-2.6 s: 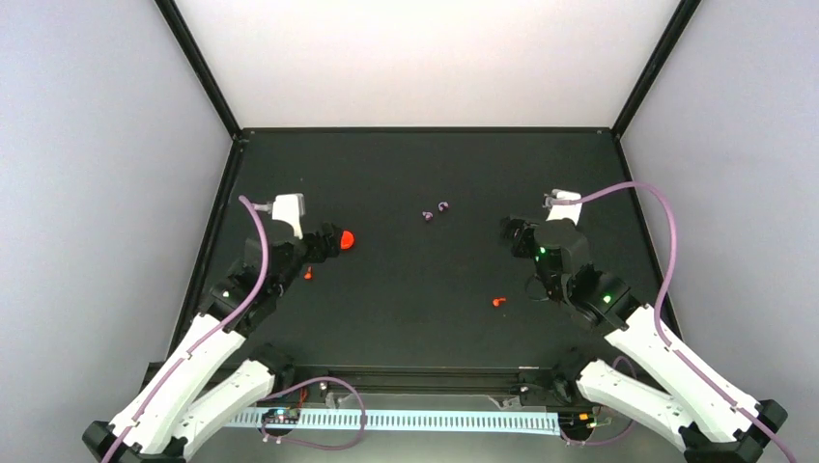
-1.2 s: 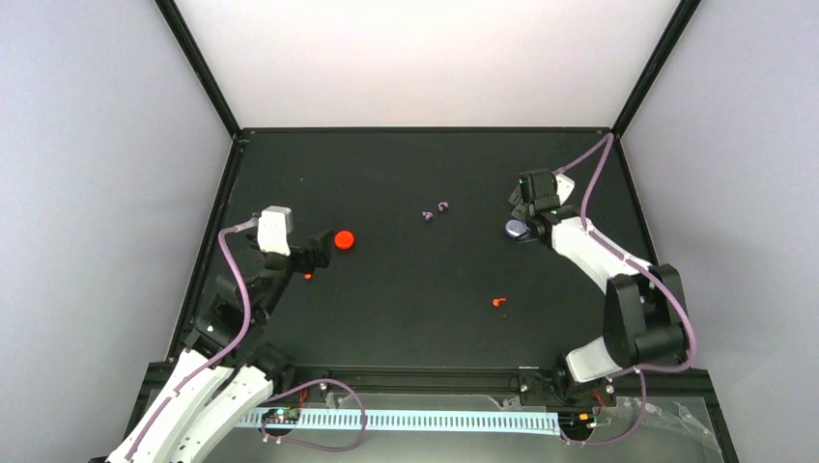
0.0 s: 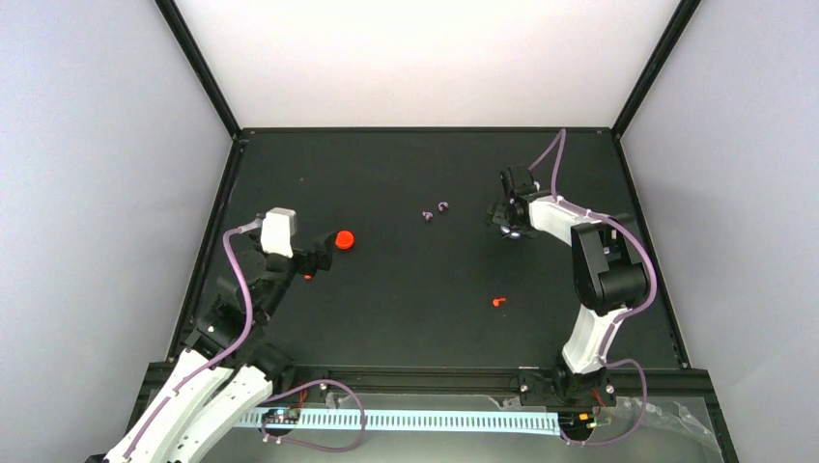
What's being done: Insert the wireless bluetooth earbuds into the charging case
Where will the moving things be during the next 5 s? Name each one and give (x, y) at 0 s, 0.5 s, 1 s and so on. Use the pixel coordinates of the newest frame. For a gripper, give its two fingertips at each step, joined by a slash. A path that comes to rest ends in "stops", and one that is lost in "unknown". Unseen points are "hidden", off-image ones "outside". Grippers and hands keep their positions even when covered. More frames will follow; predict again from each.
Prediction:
lavender charging case: (511, 230) hidden (500, 231) (499, 232) (496, 234) (495, 234) (495, 234) hidden (460, 238) (447, 261) (439, 266)
left gripper: (334, 233)/(330, 262) (335, 233)/(331, 262) (335, 233)/(331, 262) (334, 234)/(330, 264) (333, 234)/(329, 265) (333, 234)/(329, 265) (333, 234)/(329, 265) (340, 235)/(341, 263) (369, 240)/(393, 260) (411, 246)/(425, 268) (423, 252)/(433, 269)
right gripper: (502, 234)/(486, 220) (496, 231)/(482, 220) (495, 229)/(480, 220) (498, 232)/(482, 227) (499, 236)/(485, 233) (499, 237)/(485, 234) (498, 235)/(484, 232) (486, 234)/(479, 228) (456, 252)/(464, 235) (446, 272)/(451, 256) (435, 276)/(443, 260)

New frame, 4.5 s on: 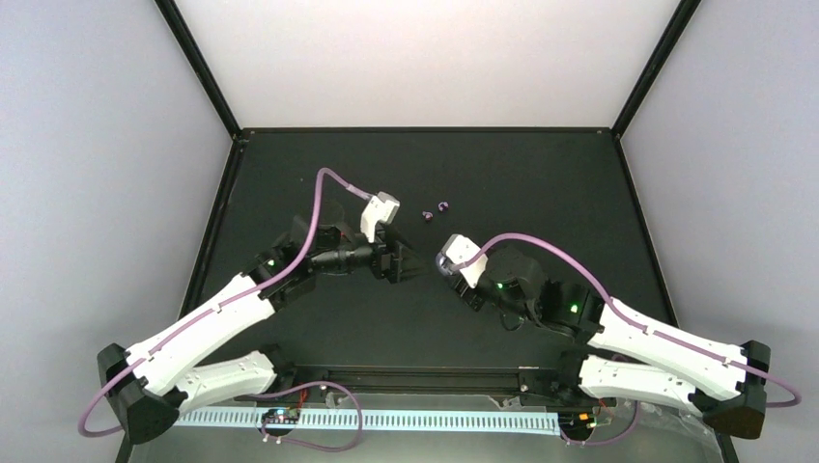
lavender charging case: (447, 262) (438, 266) (436, 265) (435, 265) (427, 256) (418, 248) (386, 256) (370, 276) (375, 289) (374, 286) (376, 281)
left gripper: (413, 247)/(427, 269) (423, 252)/(433, 269) (429, 254)/(435, 269) (432, 256)/(435, 269) (423, 248)/(430, 262) (414, 241)/(425, 256) (385, 250)/(393, 267) (371, 271)/(374, 289) (376, 281)/(380, 302) stops
right gripper: (445, 274)/(450, 257) (435, 276)/(443, 259) (432, 275)/(442, 258) (431, 275)/(442, 257) (430, 278)/(449, 254) (428, 282)/(456, 250) (417, 287)/(442, 243) (398, 294)/(413, 249) (385, 298)/(397, 254) (380, 295)/(397, 251) (377, 289)/(399, 247)

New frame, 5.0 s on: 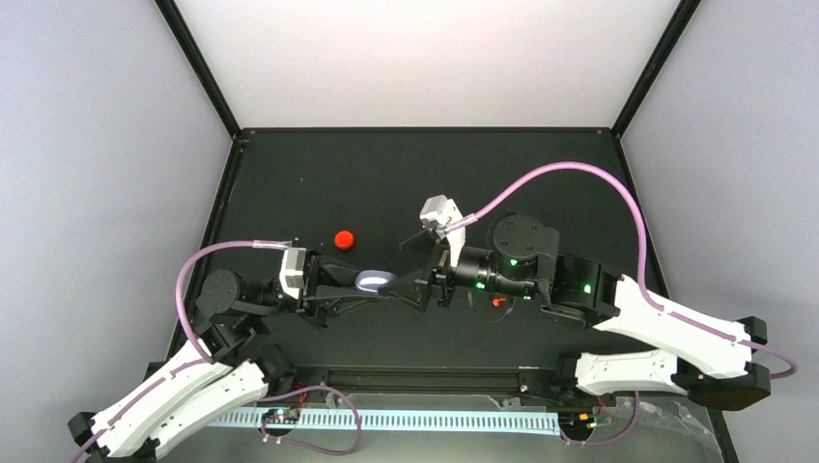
lavender charging case: (376, 281) (377, 281) (374, 282) (374, 284) (374, 284) (376, 282) (378, 280) (379, 279) (385, 276) (391, 272) (397, 262)
right gripper: (377, 289)/(399, 247) (381, 271)/(408, 233) (384, 272)/(411, 233) (380, 280)/(403, 241) (378, 284)/(392, 253) (380, 280)/(388, 262) (383, 276)/(388, 265) (387, 272)/(390, 264) (394, 268)/(396, 260) (399, 262)/(402, 256) (408, 254)/(410, 248)

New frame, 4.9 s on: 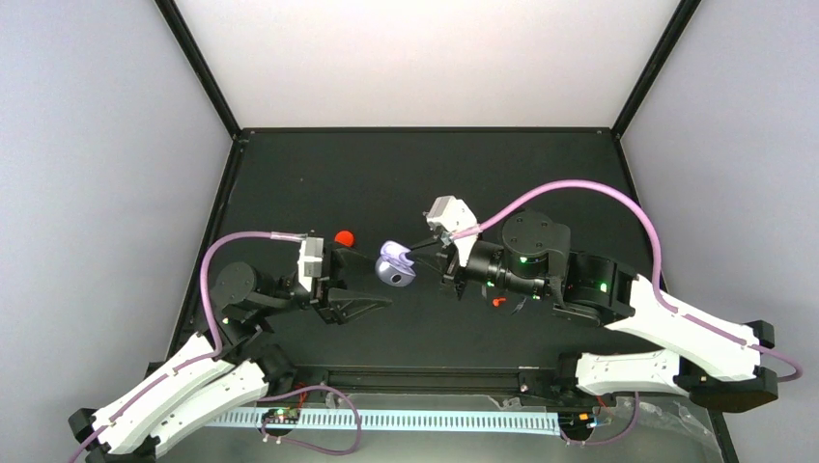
lavender charging case: (395, 263) (408, 250) (411, 247) (411, 247) (411, 246) (412, 246) (412, 246) (411, 246) (398, 252) (359, 281) (334, 297)
left gripper: (380, 263)/(392, 302) (388, 247)/(393, 279) (400, 244)/(408, 269) (406, 243)/(416, 262) (408, 243)/(418, 262) (410, 243)/(419, 262) (412, 244)/(420, 262) (408, 244)/(418, 263) (394, 252)/(405, 270) (360, 280)/(373, 300) (337, 296)/(352, 316)
right gripper: (406, 256)/(408, 249) (421, 242)/(422, 237) (424, 240)/(426, 234) (424, 240)/(426, 234) (424, 240)/(426, 234) (424, 240)/(426, 234) (424, 240)/(426, 234) (422, 243)/(427, 230) (419, 259)/(441, 221) (435, 268)/(455, 215) (429, 247)/(468, 216)

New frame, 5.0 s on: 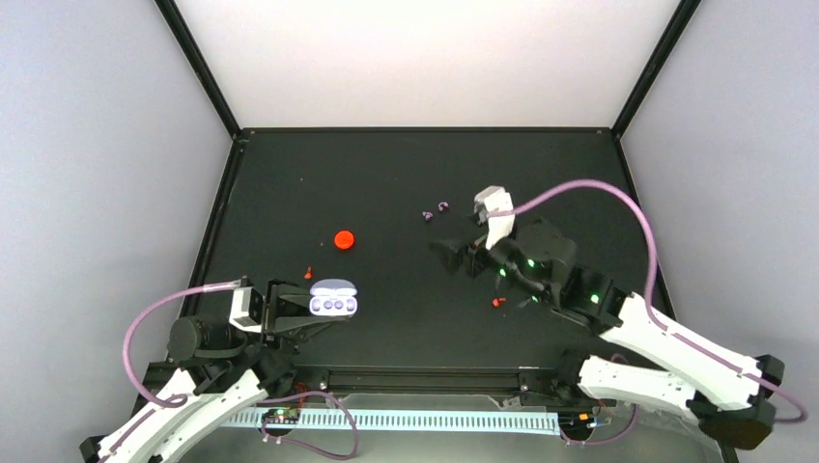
purple earbud: (443, 206) (443, 206) (443, 206) (443, 206) (443, 206) (443, 206) (443, 206) (443, 206) (443, 207) (446, 216) (448, 241)
right gripper: (429, 246)/(468, 216) (442, 220)/(453, 203) (450, 201)/(440, 192) (454, 200)/(441, 189) (453, 203)/(440, 193) (452, 206)/(441, 197) (448, 210)/(436, 201) (447, 207)/(437, 200) (447, 210)/(440, 206) (449, 217)/(444, 213) (452, 245)/(446, 241)

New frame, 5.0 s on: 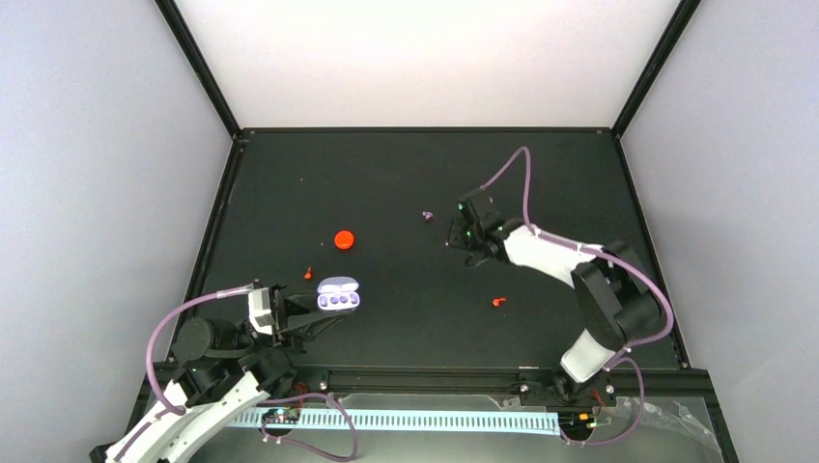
purple earbud: (448, 243) (444, 285) (444, 285) (444, 285) (445, 285) (447, 287) (448, 288) (449, 288) hidden hidden (452, 284)
right gripper: (452, 247)/(447, 243) (456, 282)/(448, 277) (455, 281)/(447, 278) (452, 280)/(444, 278) (449, 283)/(442, 281) (451, 286)/(443, 283) (452, 286)/(445, 283) (453, 287)/(445, 285) (455, 288)/(447, 288) (458, 288)/(450, 288) (454, 280)/(445, 280)

